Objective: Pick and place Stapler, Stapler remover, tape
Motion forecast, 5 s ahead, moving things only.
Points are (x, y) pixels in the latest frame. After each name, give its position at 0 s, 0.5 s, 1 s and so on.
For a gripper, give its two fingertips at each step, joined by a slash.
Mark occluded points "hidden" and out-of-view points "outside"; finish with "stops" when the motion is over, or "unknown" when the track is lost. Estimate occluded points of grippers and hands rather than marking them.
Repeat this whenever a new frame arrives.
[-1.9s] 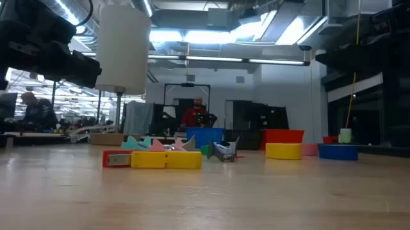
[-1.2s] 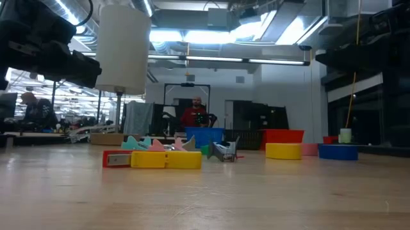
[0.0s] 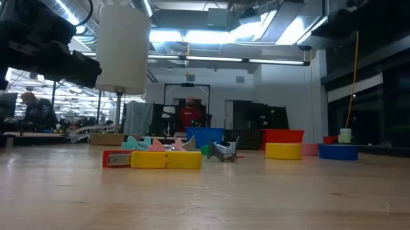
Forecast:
yellow tape roll: (284, 151) (284, 151) (284, 151) (284, 151) (284, 151) (284, 151) (284, 151) (282, 148) (280, 145) (273, 134) (246, 90)
right gripper: (310, 33)/(314, 35) (277, 13)/(282, 15) (261, 1)/(288, 8) (255, 13)/(283, 13) (248, 26)/(279, 19) (290, 100)/(329, 92) (282, 129)/(316, 124) (282, 135)/(307, 133) (282, 140)/(298, 143) (276, 135)/(284, 141) (246, 89)/(252, 94)

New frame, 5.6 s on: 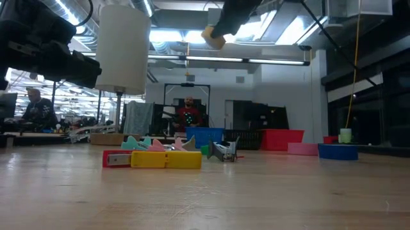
yellow tape roll: (213, 38) (227, 49) (244, 69) (262, 100) hidden hidden hidden hidden hidden hidden hidden
right gripper: (210, 34)/(214, 38) (224, 47)/(227, 50) (241, 68)/(242, 71) (259, 99)/(260, 102) (268, 117)/(269, 119) (270, 124)/(272, 127) (273, 132)/(275, 134) (273, 136)/(278, 139) stops

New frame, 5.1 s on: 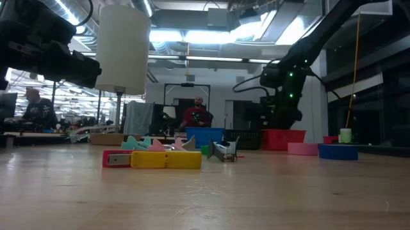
right gripper: (272, 139)/(278, 141) (272, 137)/(276, 139) (274, 127)/(279, 129) (275, 107)/(279, 109) (275, 85)/(278, 86) (299, 63)/(303, 65) (329, 50)/(335, 51) outside outside outside outside

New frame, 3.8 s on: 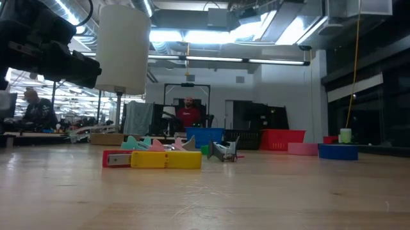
purple tape roll: hidden hidden hidden hidden hidden (362, 102) (299, 99) (277, 107) (268, 106) (268, 119) hidden
right gripper: outside outside outside outside outside (368, 95)/(376, 96) (302, 95)/(306, 97) (277, 103)/(280, 106) (267, 103)/(270, 107) (268, 118)/(271, 121) (272, 135)/(275, 137)

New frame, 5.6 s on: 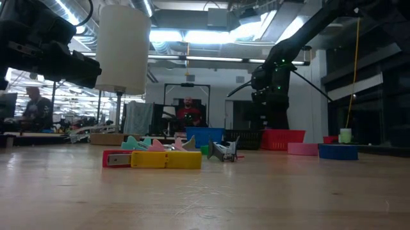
pink tape roll: (303, 149) (303, 149) (303, 149) (303, 149) (303, 149) (303, 149) (303, 149) (301, 143) (292, 124) (277, 102) (279, 109)
right gripper: (271, 137)/(277, 139) (271, 134)/(276, 135) (266, 104)/(268, 106) (278, 106)/(280, 107) (289, 113)/(292, 114) (297, 139)/(302, 140) (301, 147)/(304, 150) (300, 145)/(303, 148) (290, 123)/(293, 126) (276, 100)/(278, 102) (279, 108)/(280, 110)

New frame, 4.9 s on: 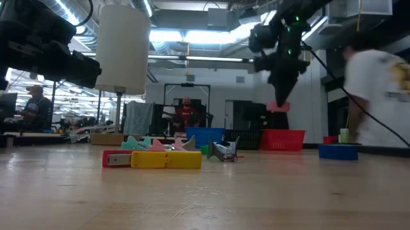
pink tape roll: (278, 107) (281, 119) (279, 129) hidden hidden hidden hidden hidden hidden hidden hidden
right gripper: (278, 105)/(280, 107) (281, 119)/(283, 121) (279, 129)/(282, 132) (278, 137)/(282, 139) (276, 130)/(280, 132) (274, 123)/(278, 125) (281, 106)/(285, 107) (292, 97)/(295, 98) (292, 90)/(295, 91) (320, 82)/(325, 83) (324, 92)/(329, 93)

